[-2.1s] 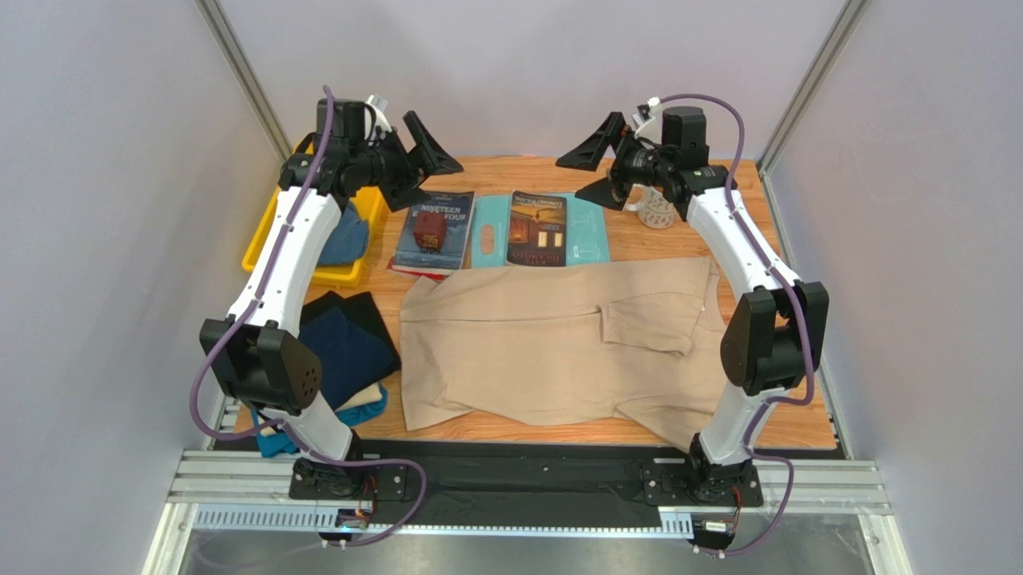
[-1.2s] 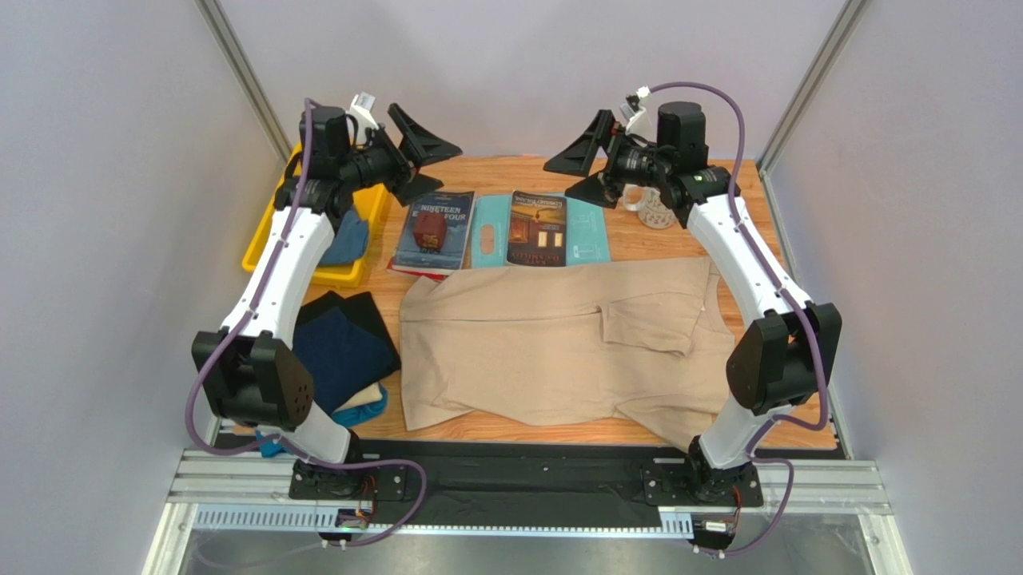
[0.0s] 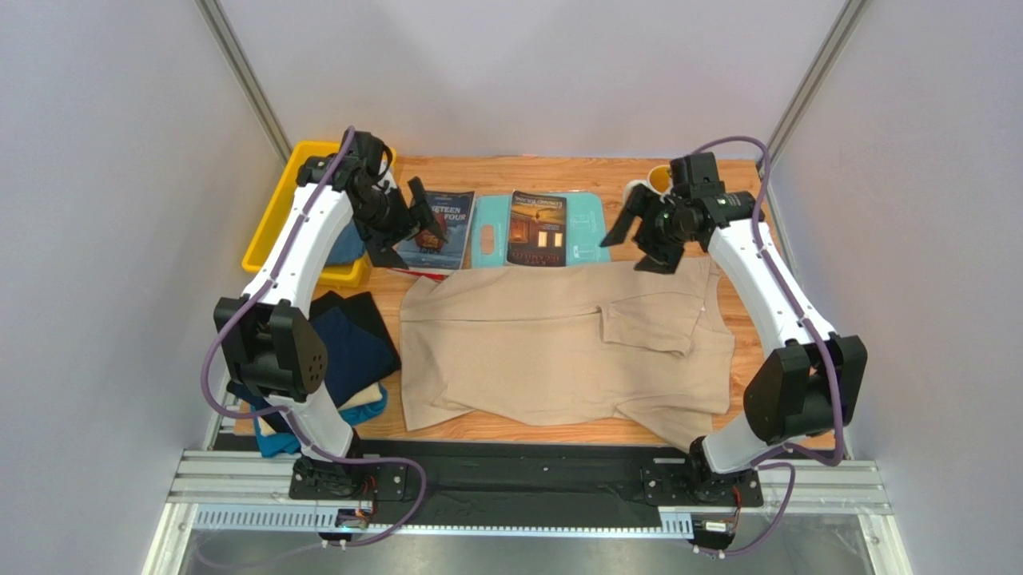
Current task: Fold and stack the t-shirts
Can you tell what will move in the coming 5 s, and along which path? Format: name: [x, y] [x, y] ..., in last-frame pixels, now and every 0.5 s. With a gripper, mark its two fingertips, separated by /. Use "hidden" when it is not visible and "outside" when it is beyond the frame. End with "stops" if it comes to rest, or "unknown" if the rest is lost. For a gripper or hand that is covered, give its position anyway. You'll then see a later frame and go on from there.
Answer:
robot's left gripper: [410, 266]/[446, 241] [409, 290]/[444, 266] [403, 293]/[439, 270] [404, 291]/[440, 268] [395, 285]/[433, 264] [398, 298]/[434, 282] [401, 288]/[426, 278] [405, 293]/[423, 286] [411, 282]/[411, 282] [406, 270]/[408, 270] [410, 288]/[415, 286]
robot's right gripper: [603, 245]/[635, 266] [664, 308]/[699, 336] [678, 325]/[712, 351] [673, 326]/[694, 343] [677, 322]/[677, 322] [679, 277]/[679, 277] [673, 281]/[673, 281] [673, 281]/[673, 281] [673, 281]/[673, 281] [676, 276]/[676, 276] [674, 286]/[674, 286]

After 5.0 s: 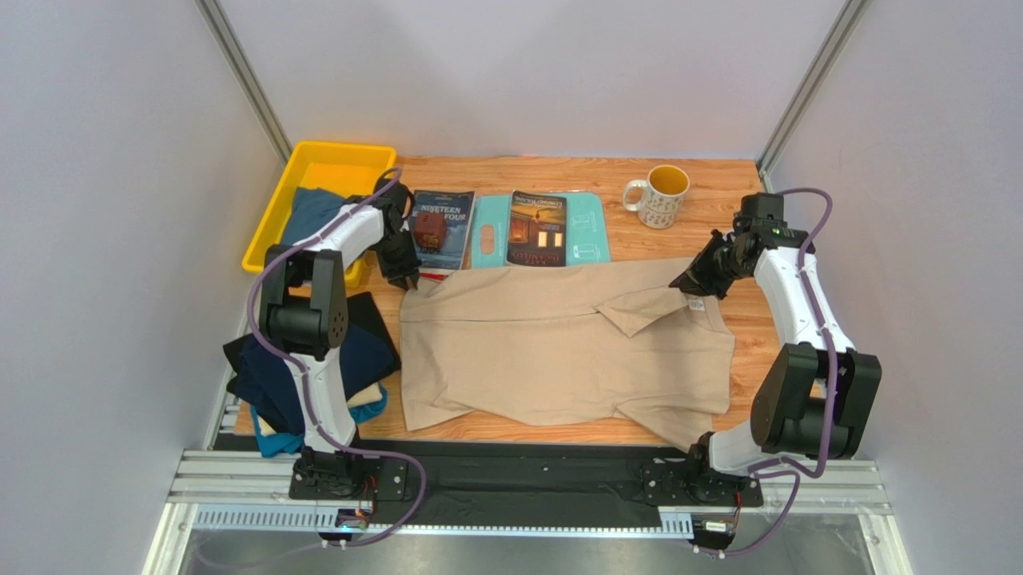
robot's left gripper: [410, 289]/[415, 287] [415, 290]/[415, 290] [410, 285]/[410, 285] [402, 275]/[402, 275] [399, 270]/[399, 270] [396, 286]/[399, 285] [479, 268]/[493, 267] [551, 299]/[565, 298] [598, 320]/[611, 320] [595, 326]/[609, 326] [605, 334]/[618, 334]
robot's right gripper: [674, 287]/[674, 287] [674, 287]/[674, 287] [675, 285]/[675, 285] [679, 262]/[679, 262] [680, 261]/[680, 261] [676, 335]/[676, 335] [680, 290]/[705, 308] [665, 307]/[691, 324] [655, 311]/[681, 327] stops

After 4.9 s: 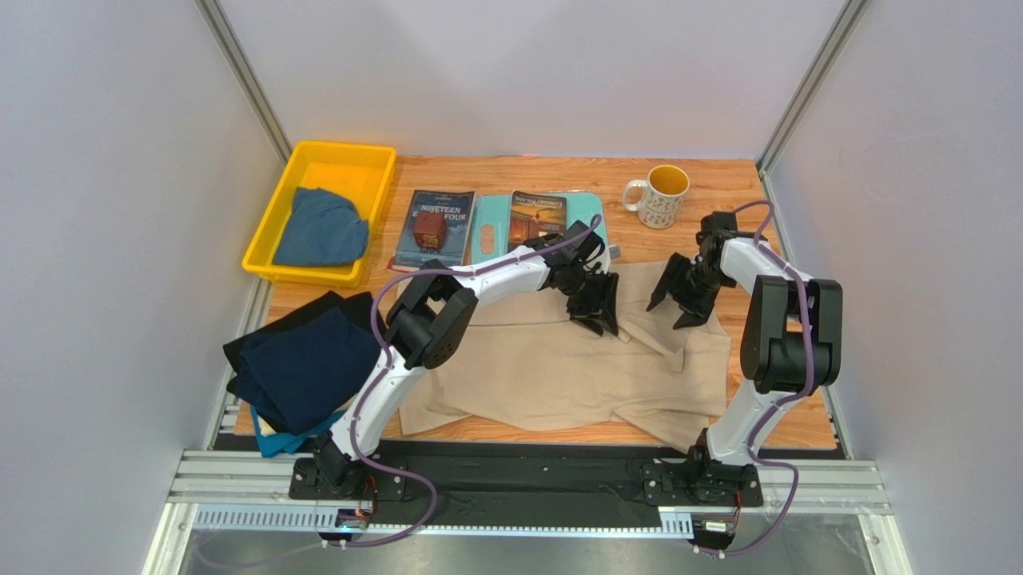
robot's left gripper: [605, 334]/[618, 334] [611, 333]/[617, 333] [612, 334]/[612, 334] [592, 342]/[592, 342] [565, 342]/[565, 342] [506, 308]/[513, 308] [466, 288]/[474, 288] stops
robot's right gripper: [650, 309]/[674, 325] [647, 313]/[671, 329] [651, 316]/[669, 328] [657, 319]/[665, 323] [660, 309]/[669, 313] [669, 277]/[696, 289] [614, 309]/[642, 316] [620, 314]/[649, 321] [626, 314]/[652, 319] [627, 306]/[653, 311] [623, 316]/[649, 321]

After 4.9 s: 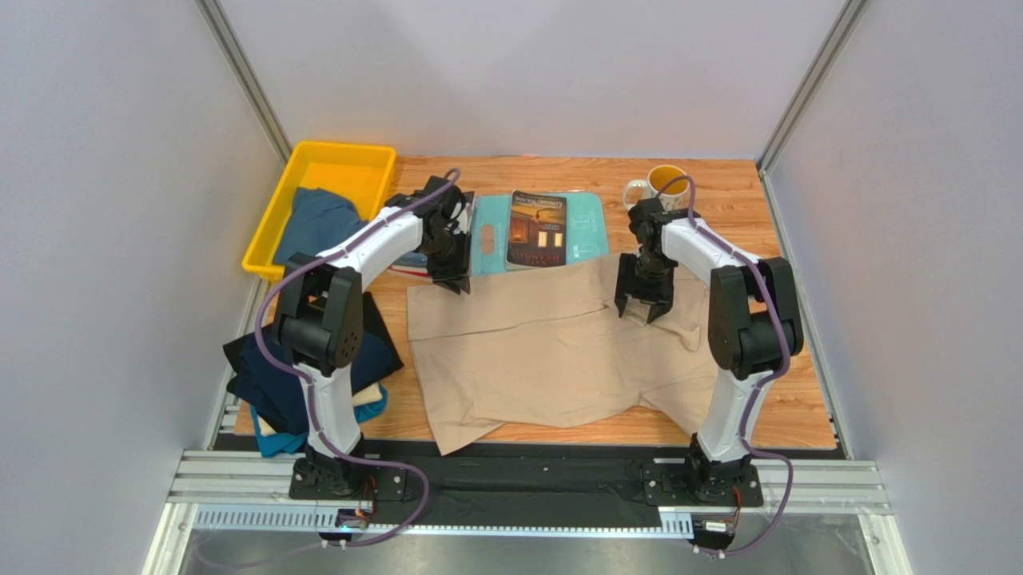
robot's left gripper: [462, 292]/[468, 291] [461, 290]/[468, 290] [461, 292]/[468, 291] [457, 288]/[463, 287] [445, 284]/[451, 283] [441, 290]/[447, 289] [443, 296]/[443, 296] [445, 298]/[445, 298] [443, 289]/[443, 289] [443, 290]/[443, 290] [454, 309]/[454, 309]
robot's right gripper: [623, 315]/[649, 320] [627, 319]/[644, 322] [639, 321]/[639, 321] [641, 317]/[641, 317] [639, 349]/[640, 349] [626, 331]/[652, 332] [672, 287]/[683, 289] [679, 287]/[679, 287] [680, 299]/[680, 299] [659, 275]/[669, 277] [620, 273]/[626, 273]

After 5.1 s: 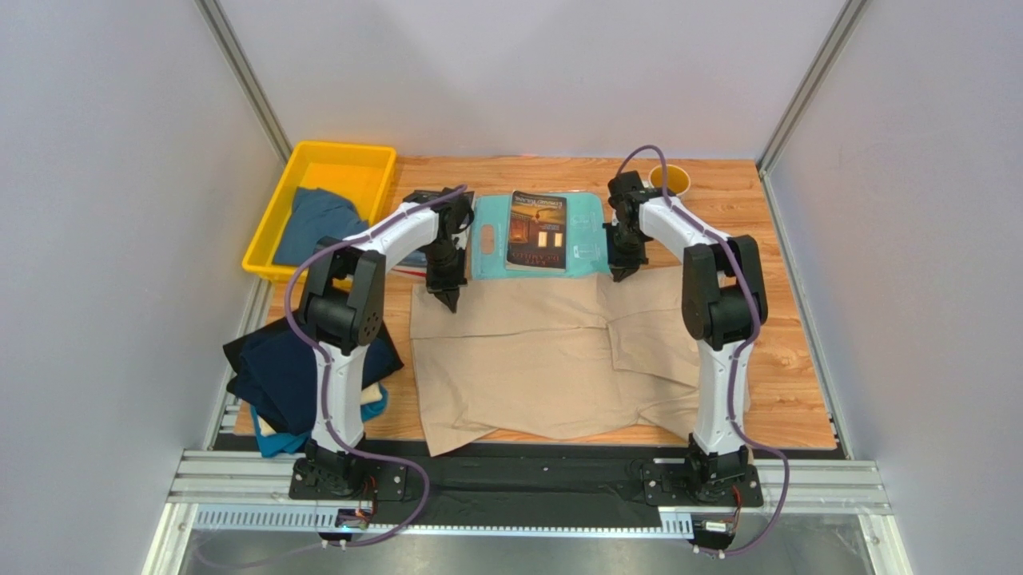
robot's left gripper: [455, 310]/[455, 310] [453, 308]/[453, 308] [442, 291]/[442, 291] [444, 289]/[444, 289] [451, 286]/[454, 285] [461, 302]/[464, 301] [444, 319]/[461, 316] [434, 326]/[453, 318] [430, 325]/[460, 311] [433, 309]/[463, 296] [435, 315]/[465, 304]
robot's right gripper: [619, 278]/[620, 278] [620, 277]/[620, 277] [624, 274]/[624, 274] [625, 267]/[625, 267] [625, 263]/[638, 265] [657, 290]/[689, 296] [698, 348]/[734, 365] [692, 384]/[725, 406] [692, 400]/[719, 428] [699, 400]/[722, 430] [707, 408]/[726, 436]

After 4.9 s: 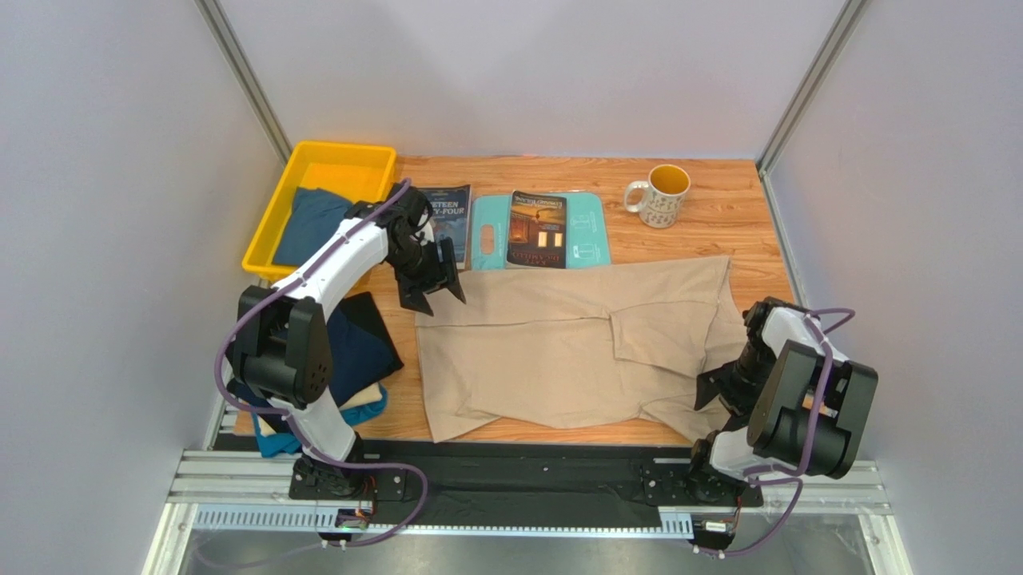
robot's left gripper: [435, 313]/[464, 301] [433, 312]/[464, 301] [435, 310]/[466, 300] [437, 312]/[467, 302] [438, 311]/[468, 301] [439, 312]/[469, 302] [439, 310]/[469, 301] [449, 287]/[479, 278] [448, 285]/[478, 276] [435, 295]/[465, 286] [437, 301]/[466, 291]
robot's right gripper: [700, 409]/[721, 437] [731, 397]/[745, 427] [750, 418]/[756, 447] [752, 419]/[759, 448] [740, 417]/[745, 433] [734, 417]/[734, 418] [725, 403]/[727, 413] [714, 387]/[717, 402] [747, 359]/[751, 375] [731, 347]/[732, 361] [714, 335]/[718, 351]

